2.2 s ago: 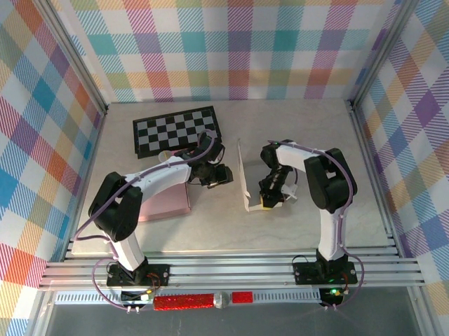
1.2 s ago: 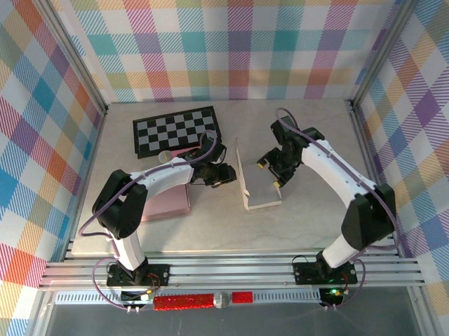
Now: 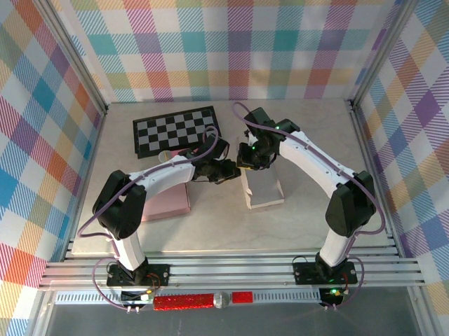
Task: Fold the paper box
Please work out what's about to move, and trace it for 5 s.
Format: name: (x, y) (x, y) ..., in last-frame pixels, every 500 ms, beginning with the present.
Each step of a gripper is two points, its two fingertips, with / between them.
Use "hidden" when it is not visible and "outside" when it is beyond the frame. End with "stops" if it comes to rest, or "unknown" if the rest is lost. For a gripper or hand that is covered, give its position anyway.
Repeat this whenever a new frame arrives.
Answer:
white cardboard box: (260, 179) (257, 181) (262, 180) (265, 180) (266, 179) (266, 178) (266, 178) (266, 178) (266, 178) (265, 176) (257, 165)
robot's left gripper: (231, 178)/(238, 175) (223, 172)/(231, 170) (209, 173)/(218, 172) (204, 183)/(213, 183) (213, 172)/(225, 174) (220, 158)/(230, 164) (228, 158)/(237, 163) (235, 155)/(241, 159) (238, 158)/(241, 159) (239, 157)/(240, 157) (230, 147)/(230, 147)
robot's right gripper: (239, 166)/(242, 167) (245, 159)/(245, 160) (264, 151)/(265, 151) (267, 148)/(267, 151) (280, 129)/(288, 145) (297, 154)/(315, 155) (294, 167)/(308, 164) (294, 165)/(301, 163) (296, 164)/(298, 164) (296, 161)/(297, 161) (283, 152)/(283, 152)

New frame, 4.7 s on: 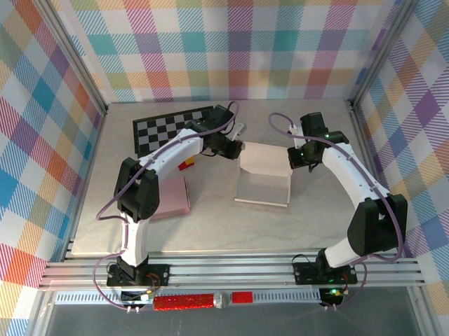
white cardboard box: (265, 174) (253, 159) (247, 153) (249, 160) (251, 164) (253, 168) (254, 172) (254, 175) (252, 179) (251, 185) (250, 189)
robot's left gripper: (238, 154)/(238, 154) (225, 140)/(225, 140) (225, 136)/(225, 136) (229, 144)/(229, 144) (230, 157)/(230, 157) (232, 160)/(232, 160) (232, 162)/(232, 162) (230, 165)/(231, 165) (229, 174)/(232, 175) (224, 184)/(228, 184) (205, 137)/(214, 133)
robot's right gripper: (293, 160)/(293, 160) (277, 141)/(277, 141) (272, 142)/(273, 142) (276, 151)/(276, 151) (272, 163)/(280, 164) (271, 165)/(289, 177) (283, 143)/(298, 160) (278, 151)/(290, 166) (273, 175)/(283, 187) (269, 183)/(277, 193) (270, 183)/(276, 192)

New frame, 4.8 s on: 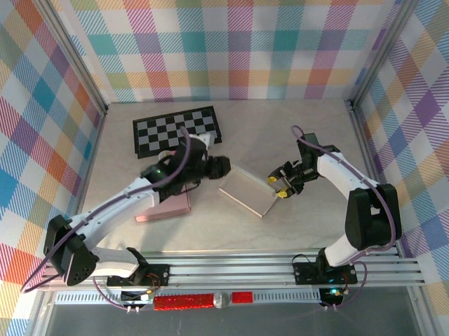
white cardboard box: (250, 189) (250, 189) (250, 189) (250, 190) (250, 192) (250, 194) (250, 196) (249, 199) (249, 201) (246, 197) (243, 191)
robot's left gripper: (216, 164)/(227, 163) (217, 147)/(224, 143) (227, 162)/(234, 159) (228, 170)/(233, 167) (229, 175)/(232, 174) (228, 185)/(232, 184) (225, 186)/(231, 185) (223, 191)/(229, 189) (223, 193)/(229, 192) (223, 194)/(229, 192) (217, 190)/(222, 188)
robot's right gripper: (269, 183)/(276, 193) (270, 183)/(277, 192) (271, 183)/(277, 192) (271, 184)/(277, 192) (273, 189)/(280, 197) (273, 195)/(279, 201) (274, 198)/(282, 205) (271, 202)/(277, 208) (272, 204)/(280, 210) (271, 204)/(277, 208) (265, 192)/(269, 194)

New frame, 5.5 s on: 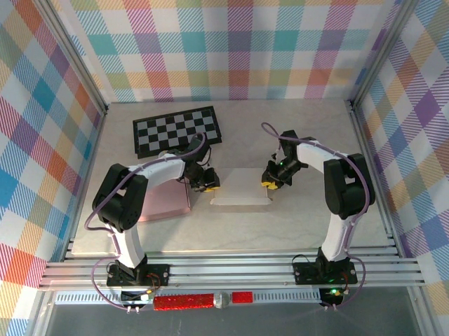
white cardboard box: (241, 187) (241, 185) (241, 184) (241, 183) (240, 182) (239, 180) (238, 177) (246, 178) (249, 180) (253, 182) (255, 181)
robot's left gripper: (213, 188)/(217, 187) (214, 187)/(216, 187) (215, 187)/(215, 186) (214, 187)/(214, 187) (213, 187)/(213, 187) (211, 185)/(213, 184) (215, 169)/(221, 170) (228, 179)/(234, 191) (224, 179)/(230, 197) (231, 176)/(235, 190) (236, 176)/(240, 186)
robot's right gripper: (263, 185)/(266, 187) (262, 181)/(272, 186) (258, 176)/(270, 184) (258, 175)/(270, 183) (253, 170)/(261, 179) (252, 172)/(256, 178) (253, 172)/(256, 177) (262, 171)/(264, 178) (264, 175)/(266, 182) (266, 179)/(267, 186) (269, 176)/(273, 191)

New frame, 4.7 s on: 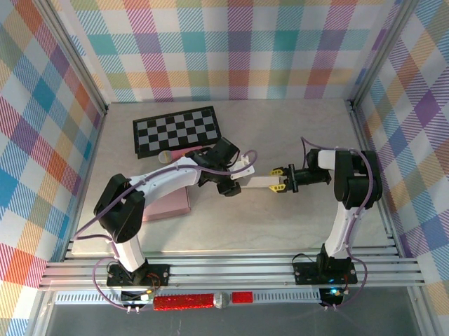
robot's left gripper: (233, 177)/(237, 189) (237, 174)/(241, 184) (234, 176)/(238, 184) (227, 179)/(231, 187) stops
robot's right gripper: (268, 178)/(269, 188) (274, 170)/(278, 186) (294, 155)/(300, 165) (280, 161)/(291, 161) (271, 164)/(281, 161) (271, 164)/(276, 163) (271, 164)/(275, 163) (273, 164)/(274, 164) stops

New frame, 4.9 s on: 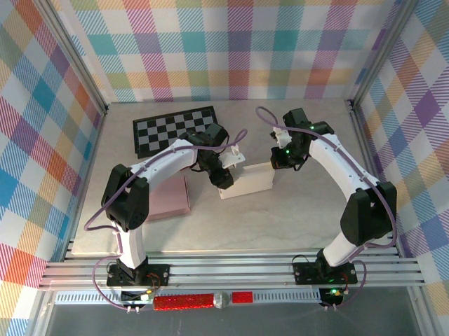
robot's left gripper: (226, 178)/(229, 185) (225, 173)/(231, 182) (221, 165)/(232, 176) (208, 170)/(218, 174) (206, 173)/(213, 175) (209, 174)/(214, 176) (211, 175)/(215, 176) (212, 175)/(214, 176) (214, 177)/(215, 177) stops

